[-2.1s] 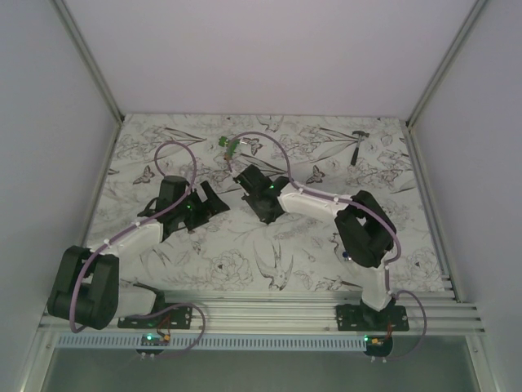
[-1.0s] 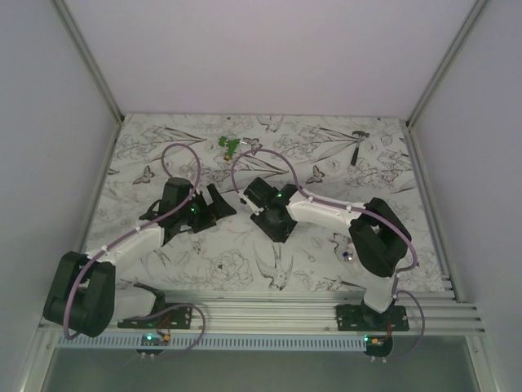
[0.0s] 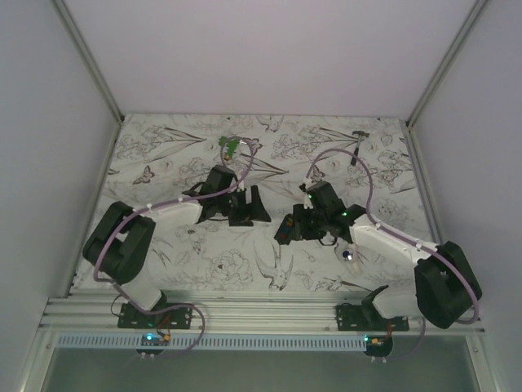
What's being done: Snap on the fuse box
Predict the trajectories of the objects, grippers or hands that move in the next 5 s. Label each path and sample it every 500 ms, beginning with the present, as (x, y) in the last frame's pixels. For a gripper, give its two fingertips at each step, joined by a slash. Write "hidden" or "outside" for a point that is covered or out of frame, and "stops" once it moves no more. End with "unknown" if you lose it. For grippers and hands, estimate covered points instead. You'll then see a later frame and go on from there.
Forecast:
black fuse box base: (285, 229) (286, 229) (286, 229) (286, 229) (283, 227) (281, 226) (277, 225) (274, 225) (267, 224) stops
robot's left gripper: (253, 224)/(270, 220) (269, 232)/(281, 230) (275, 234)/(282, 233) (277, 235)/(282, 234) (277, 235)/(280, 234) (276, 234)/(279, 234) (272, 234)/(276, 234) (269, 234)/(273, 233) (256, 225)/(269, 224) (210, 202)/(236, 200) (195, 197)/(220, 194)
robot's right gripper: (289, 237)/(299, 236) (285, 236)/(292, 238) (283, 234)/(289, 236) (284, 235)/(288, 236) (284, 234)/(286, 235) (282, 233)/(284, 234) (278, 233)/(280, 233) (276, 232)/(278, 232) (269, 224)/(274, 223) (293, 208)/(312, 206) (295, 209)/(321, 205)

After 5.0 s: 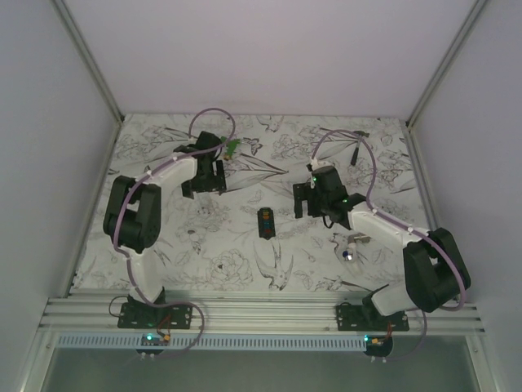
clear plastic fuse box cover: (205, 209) (213, 204) (233, 208) (245, 213) (245, 215) (257, 219) (258, 221) stops
robot's left gripper: (194, 197)/(219, 194) (203, 201)/(214, 199) (236, 203)/(247, 203) (239, 213)/(250, 213) (240, 212)/(252, 213) (254, 214)/(265, 216) (254, 217)/(265, 219) (255, 221)/(266, 223) (250, 222)/(270, 225) (247, 218)/(261, 218) (249, 219)/(258, 217)
robot's right gripper: (296, 209)/(321, 205) (298, 209)/(323, 205) (295, 210)/(320, 206) (276, 224)/(299, 217) (269, 222)/(292, 215) (307, 212)/(333, 212) (308, 212)/(334, 212) (307, 212)/(333, 212) (302, 212)/(327, 212) (284, 212)/(305, 210) (272, 210)/(290, 209)

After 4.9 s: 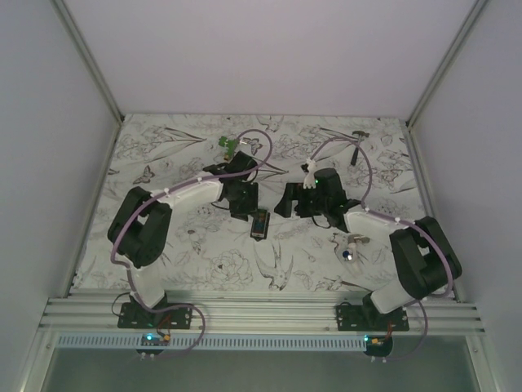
black fuse box base: (260, 225) (261, 224) (262, 223) (268, 228) (275, 238) (275, 239) (272, 235) (268, 231) stops
clear plastic fuse box cover: (260, 224) (261, 223) (262, 222) (268, 227) (275, 237) (275, 238) (272, 235) (268, 230) stops
robot's left gripper: (248, 219)/(258, 218) (249, 218)/(259, 216) (255, 211)/(262, 209) (262, 218)/(268, 215) (261, 231)/(274, 226) (247, 229)/(263, 224) (237, 230)/(254, 225) (222, 231)/(241, 224) (216, 232)/(237, 223) (217, 232)/(237, 224) (221, 221)/(240, 213)
robot's right gripper: (275, 210)/(294, 208) (267, 210)/(277, 210) (263, 204)/(267, 204) (264, 205)/(268, 205) (269, 200)/(279, 198) (277, 221)/(286, 218) (269, 218)/(274, 216) (261, 217)/(269, 212) (258, 214)/(263, 210) (256, 219)/(261, 215) (260, 225)/(275, 214)

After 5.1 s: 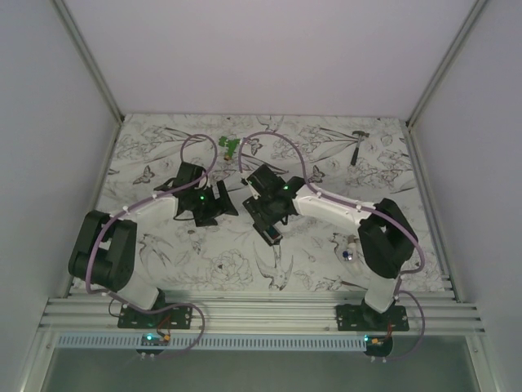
robot's left gripper: (218, 223)/(237, 213) (219, 223)/(238, 214) (218, 224)/(238, 215) (218, 226)/(237, 217) (218, 227)/(237, 217) (218, 227)/(237, 218) (232, 222)/(249, 215) (249, 217)/(262, 215) (256, 222)/(262, 221) (207, 207)/(229, 201) (144, 215)/(170, 204)
robot's right gripper: (260, 227)/(275, 217) (260, 232)/(272, 223) (262, 229)/(270, 222) (262, 231)/(271, 224) (263, 231)/(272, 225) (263, 233)/(271, 226) (263, 237)/(277, 226) (276, 238)/(285, 233) (273, 237)/(277, 235) (314, 198)/(338, 196) (358, 197)/(385, 205)

